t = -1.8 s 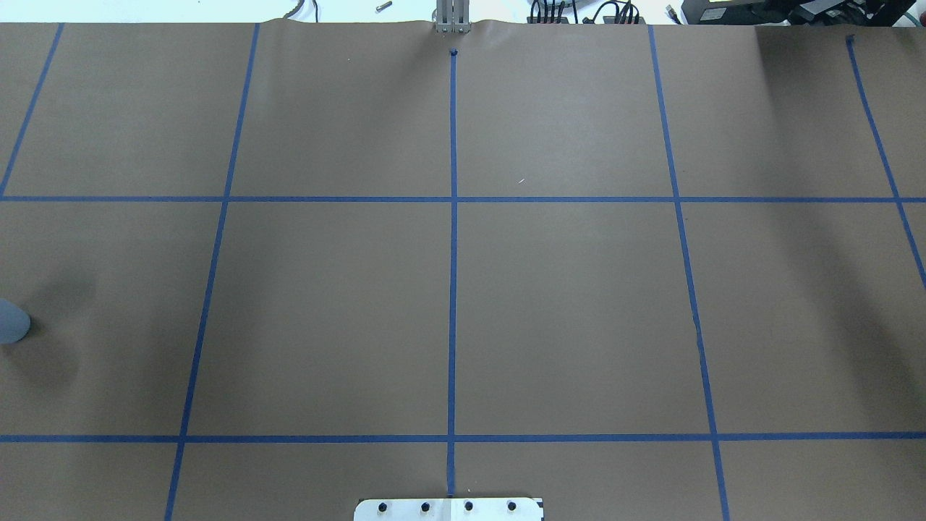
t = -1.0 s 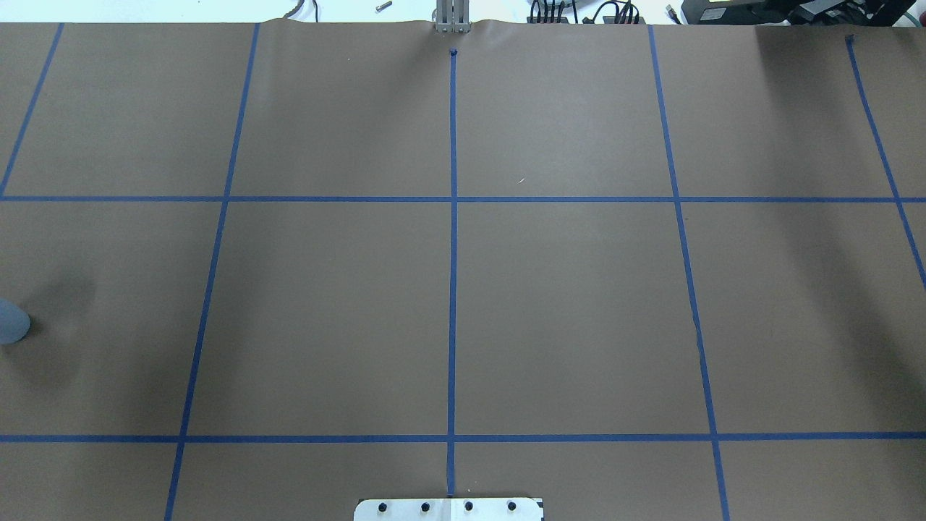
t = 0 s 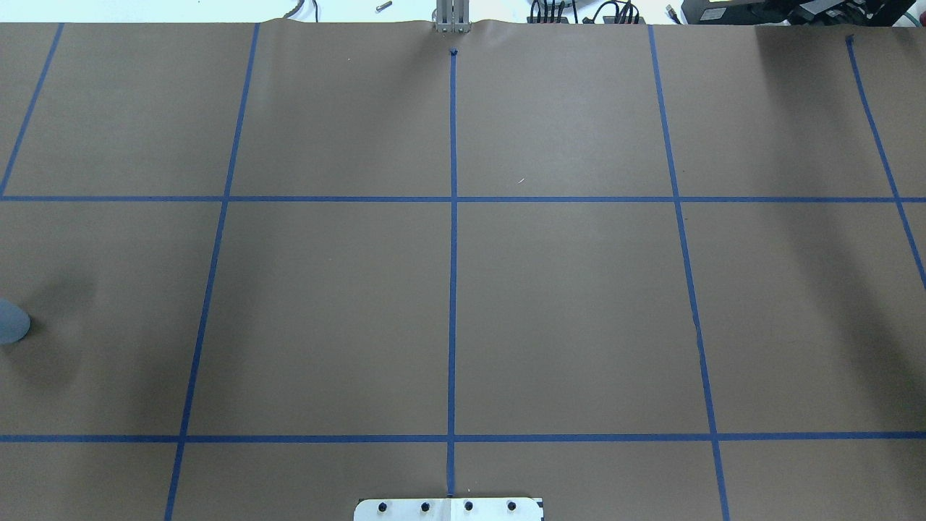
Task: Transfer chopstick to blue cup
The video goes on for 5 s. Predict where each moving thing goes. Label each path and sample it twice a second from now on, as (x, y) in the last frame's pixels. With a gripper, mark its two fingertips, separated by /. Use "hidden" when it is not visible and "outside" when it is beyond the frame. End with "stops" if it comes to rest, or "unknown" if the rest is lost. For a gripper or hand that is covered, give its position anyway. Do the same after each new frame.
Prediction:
blue cup: (9, 321) (9, 321) (9, 321) (9, 321) (9, 321) (9, 321) (9, 321) (9, 321) (11, 318) (54, 262) (187, 210)
robot's left gripper: outside outside outside outside outside outside outside outside outside outside (148, 177)/(151, 176)

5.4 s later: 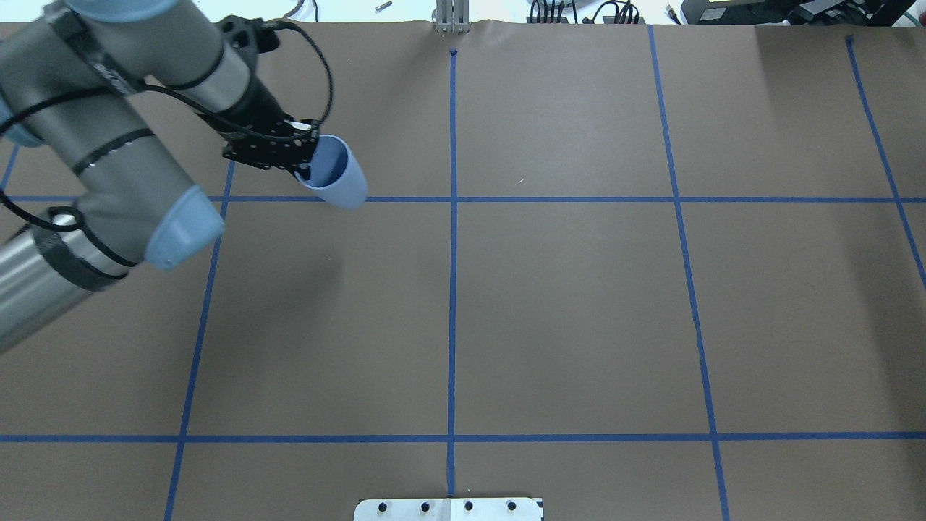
blue cup: (333, 171) (430, 207) (449, 222) (455, 231) (450, 226) stops
robot's left gripper: (305, 174)/(308, 174) (411, 206)/(414, 206) (423, 221)/(426, 221) (429, 227)/(431, 227) (414, 217)/(444, 215) (355, 200)/(414, 191) (345, 201)/(403, 192) stops

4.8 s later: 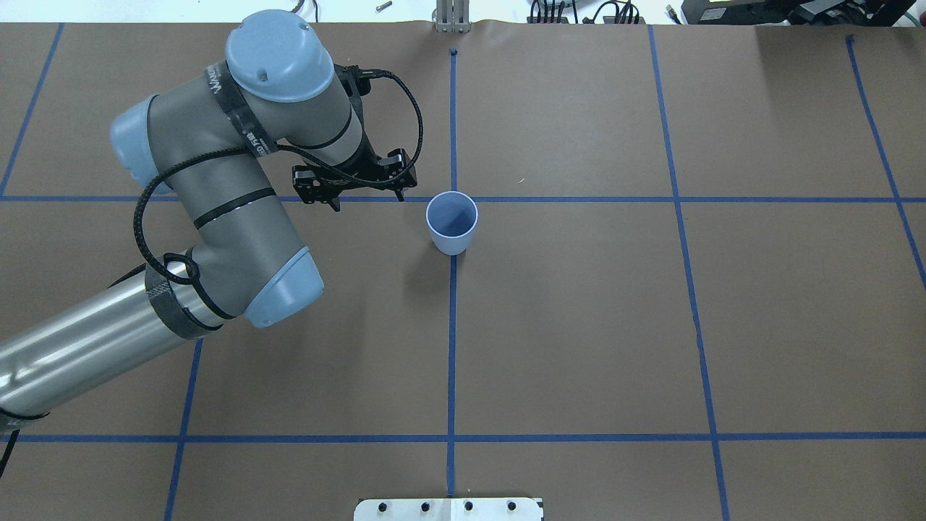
pink chopstick: hidden hidden hidden hidden hidden hidden hidden hidden hidden (854, 90) (661, 89)
robot's left gripper: (340, 203)/(398, 194) (338, 203)/(395, 194) (336, 204)/(394, 195) (336, 204)/(394, 196) (333, 205)/(390, 197) (334, 211)/(391, 204) (330, 215)/(385, 208) (330, 216)/(385, 209) (323, 216)/(377, 209) (268, 198)/(323, 197) (206, 196)/(262, 200)
robot's right gripper: outside outside outside outside outside outside outside outside outside outside (687, 59)/(695, 64)

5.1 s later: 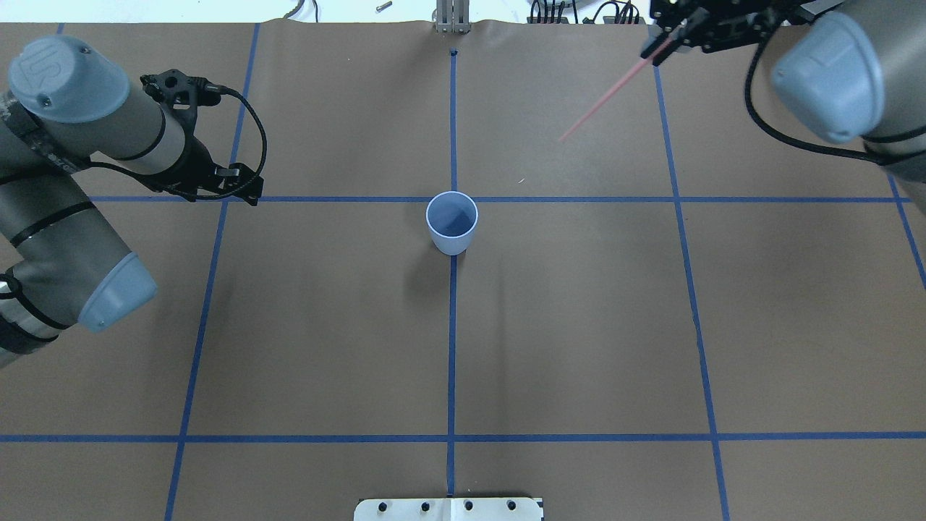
pink chopstick: (615, 88) (492, 94) (466, 116) (470, 164) (476, 201) stops
robot's left gripper: (199, 194)/(255, 198) (187, 187)/(244, 190) (189, 190)/(246, 193) (190, 192)/(246, 195) (194, 195)/(251, 196) (190, 188)/(246, 189) (127, 167)/(184, 172) (70, 151)/(127, 162) (49, 151)/(105, 164) (1, 140)/(55, 155) outside/(41, 157)
robot's right gripper: (645, 57)/(653, 62) (500, 63)/(508, 68) (474, 91)/(482, 95) (475, 135)/(483, 139) (469, 153)/(490, 162) (538, 138)/(597, 164) (689, 141)/(752, 154) (790, 148)/(849, 152) (837, 154)/(888, 156) (892, 144)/outside (893, 138)/outside

